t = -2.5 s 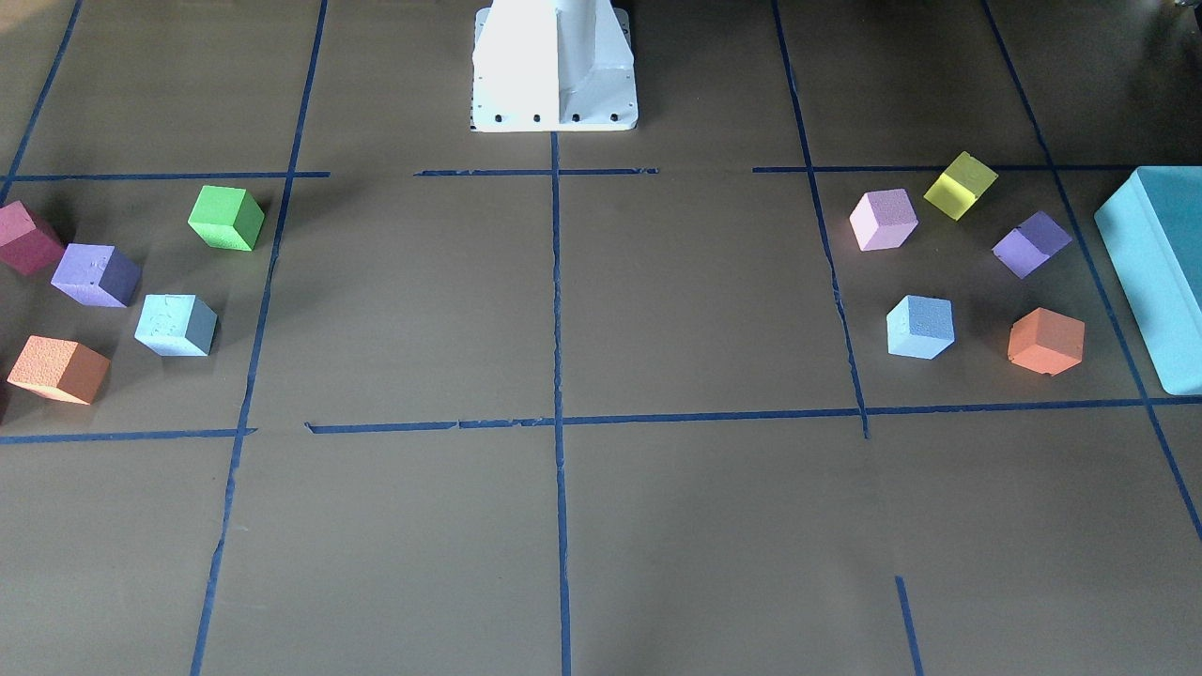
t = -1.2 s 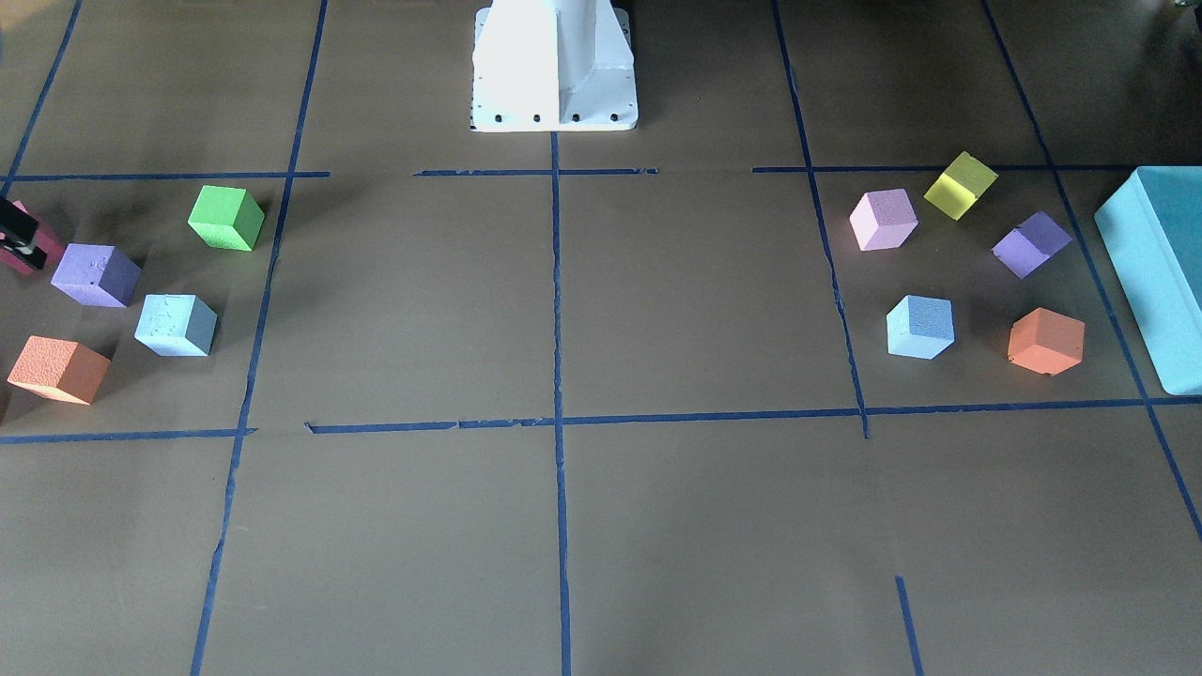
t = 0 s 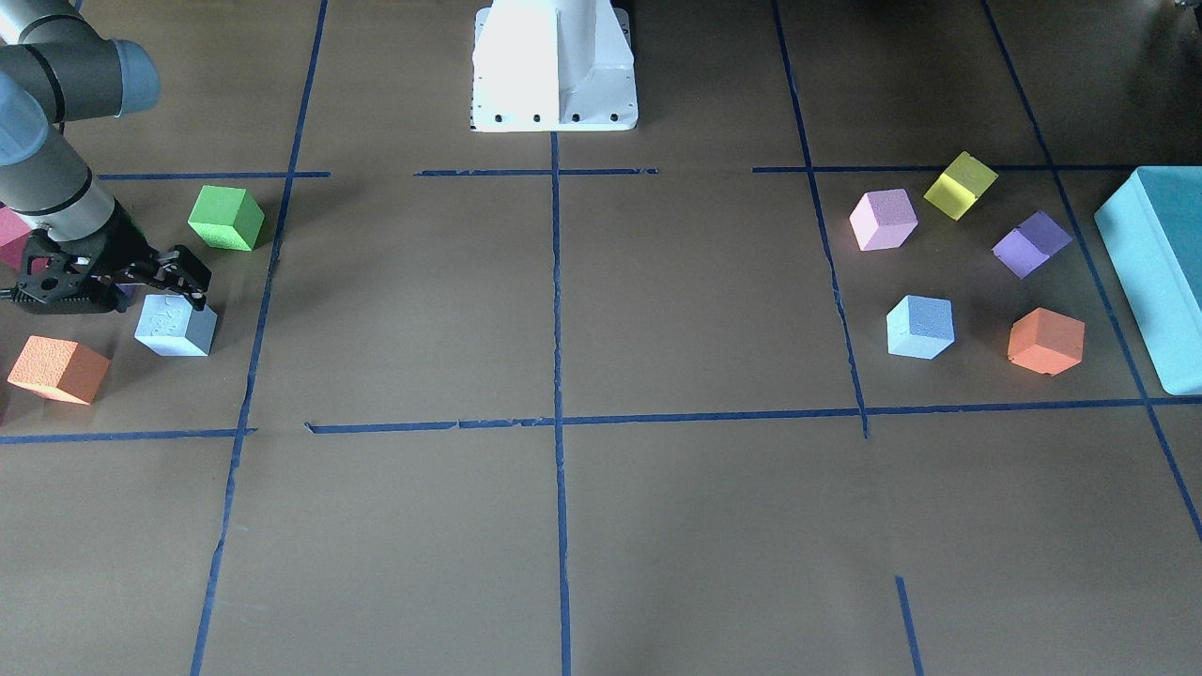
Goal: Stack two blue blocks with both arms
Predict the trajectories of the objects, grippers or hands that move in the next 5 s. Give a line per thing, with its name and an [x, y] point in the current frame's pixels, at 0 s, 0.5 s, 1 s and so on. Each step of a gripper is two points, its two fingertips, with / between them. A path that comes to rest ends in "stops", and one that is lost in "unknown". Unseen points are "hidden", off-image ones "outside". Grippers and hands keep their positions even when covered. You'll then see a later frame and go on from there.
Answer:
light blue block: [177, 325] [193, 328] [210, 332] [269, 332] [462, 325] [564, 330] stops
robot's left gripper: outside outside outside outside outside outside outside outside outside outside/[1144, 249] [1047, 281]/[977, 269]
robot's right gripper: [203, 308]/[132, 308] [212, 315]/[142, 316] [217, 328]/[160, 328] [284, 336]/[239, 340] [497, 328]/[451, 326] [592, 342]/[550, 339] [603, 339]/[539, 336] [556, 339]/[477, 339] [230, 370]/[127, 389] outside outside

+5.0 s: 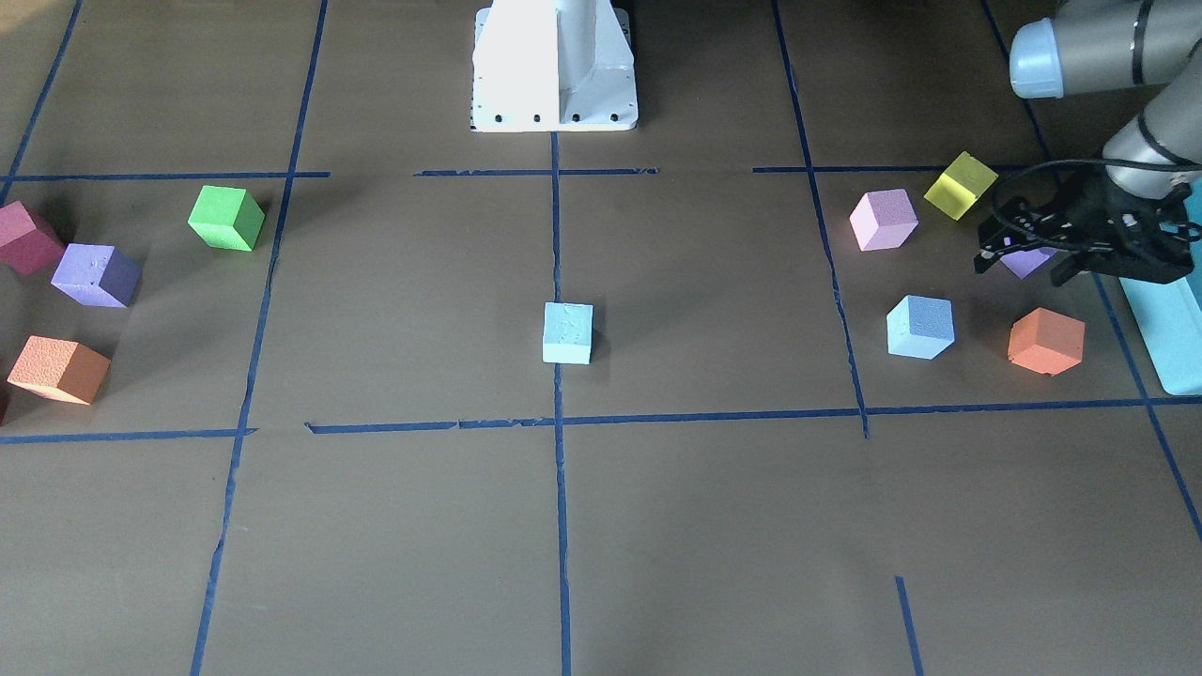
light blue block: [920, 327] [920, 327] [920, 327] [899, 325] [807, 317] [715, 310] [658, 310] [601, 310] [573, 310] stops
robot's left gripper: [1050, 280]/[980, 268] [962, 315]/[899, 302] [945, 328]/[883, 316] [936, 341]/[878, 331] [899, 336]/[861, 330] [729, 322]/[685, 316] [599, 317]/[556, 313] [593, 321]/[551, 318] [593, 324]/[552, 322] [595, 319]/[526, 317] [691, 316]/[614, 310]

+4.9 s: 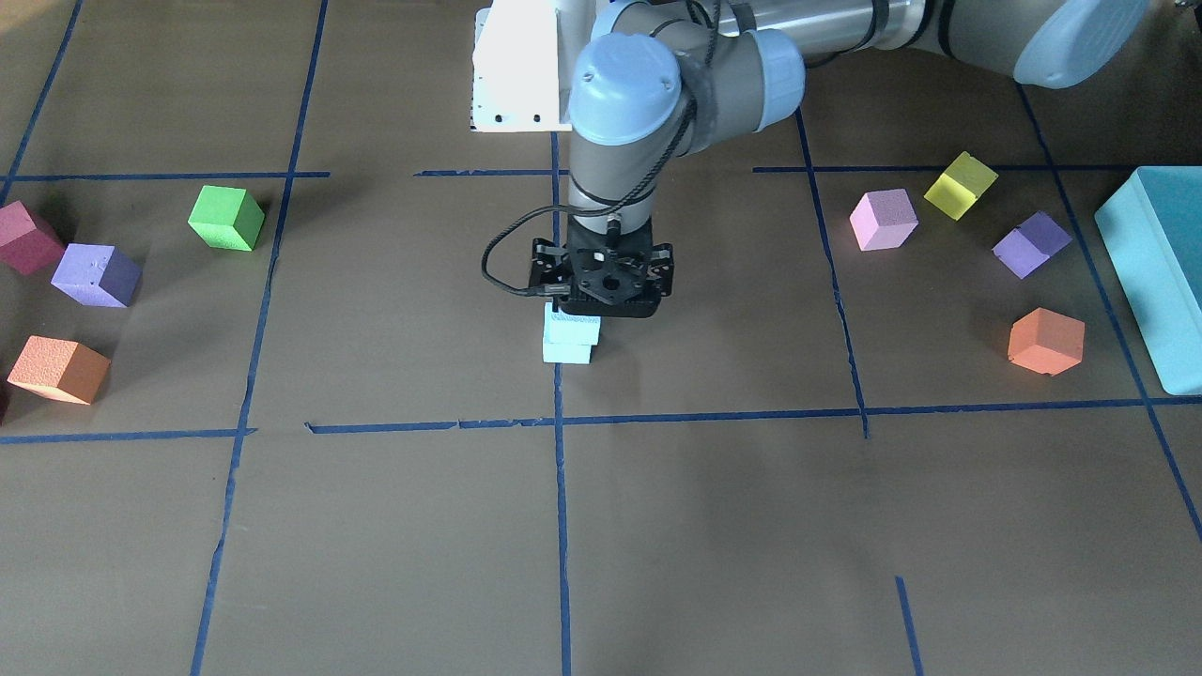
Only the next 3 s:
robot's left gripper: [635, 312]/[560, 310] [900, 326]/[821, 311] outside/[1158, 264] outside outside stops

